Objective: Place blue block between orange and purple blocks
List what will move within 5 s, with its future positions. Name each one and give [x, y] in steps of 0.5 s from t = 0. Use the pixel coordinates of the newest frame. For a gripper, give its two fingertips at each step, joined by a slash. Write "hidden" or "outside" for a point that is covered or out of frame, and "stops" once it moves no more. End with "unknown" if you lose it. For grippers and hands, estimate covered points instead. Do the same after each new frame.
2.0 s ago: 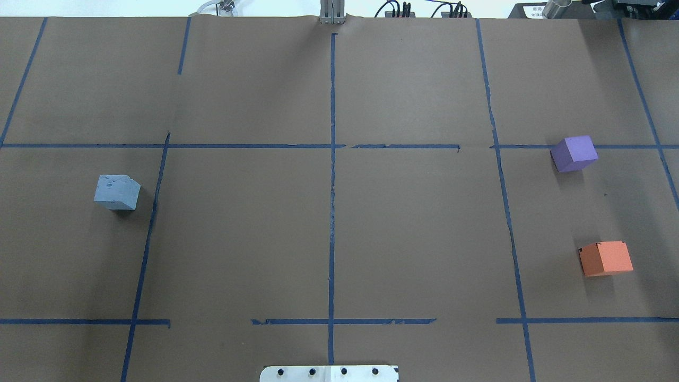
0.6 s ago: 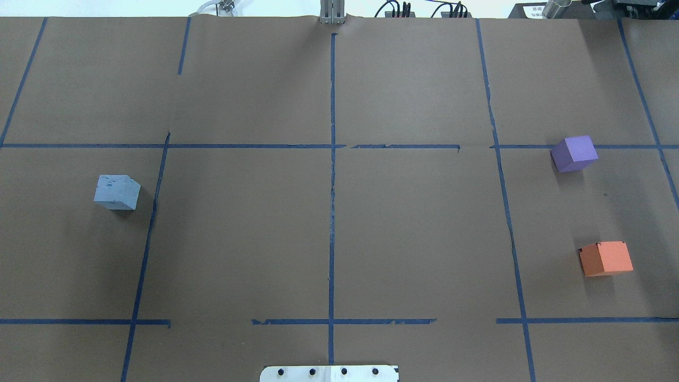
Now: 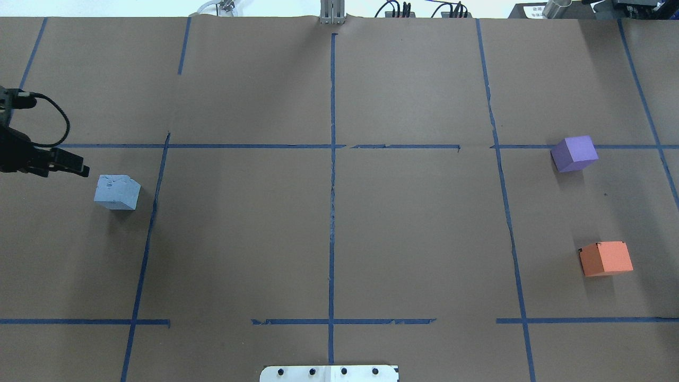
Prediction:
light blue block: [117, 192] [117, 192] [121, 190] [129, 185] [189, 174] [295, 177] [328, 189] stops
robot's left gripper: [49, 172]/[86, 172] [97, 187]/[134, 185] [107, 199]/[144, 199] [120, 200]/[144, 199] [207, 175]/[232, 176] [297, 189]/[321, 189] [318, 202]/[341, 202] [294, 172]/[334, 170] [179, 129]/[221, 135] [11, 105]/[51, 120] outside
robot's right gripper: outside outside outside outside outside outside outside outside outside [676, 155]/outside [527, 147]/[568, 140]

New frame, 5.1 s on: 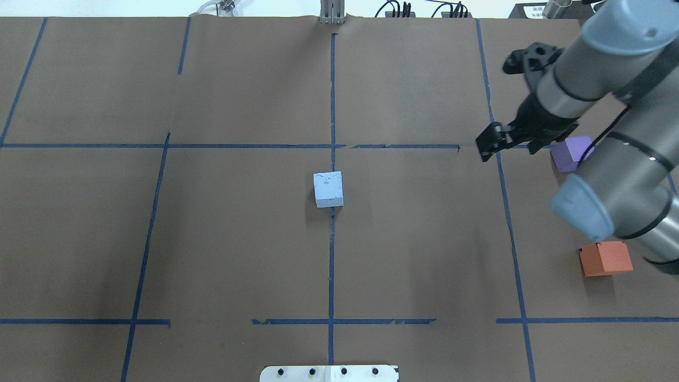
light blue block: [328, 189] [328, 189] [328, 189] [332, 188] [358, 181] [384, 175] [423, 172] [492, 181] [562, 190] [588, 200] [585, 203]
robot's right gripper: [481, 158]/[524, 151] [357, 181]/[400, 179] [296, 175]/[337, 176] [305, 183]/[344, 183] [309, 195]/[347, 194] [325, 186]/[350, 186] [419, 176]/[445, 173] [527, 185]/[552, 182] [564, 203]/[588, 201] [569, 208]/[593, 206] [590, 189]/[626, 186]

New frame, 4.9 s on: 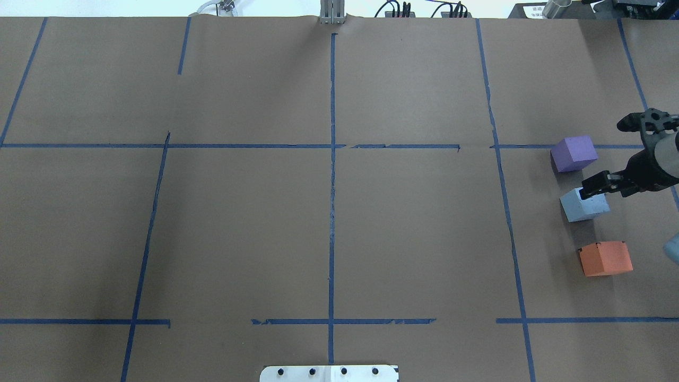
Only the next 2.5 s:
robot's right gripper: [575, 196]/[611, 194] [660, 174]/outside outside outside stops

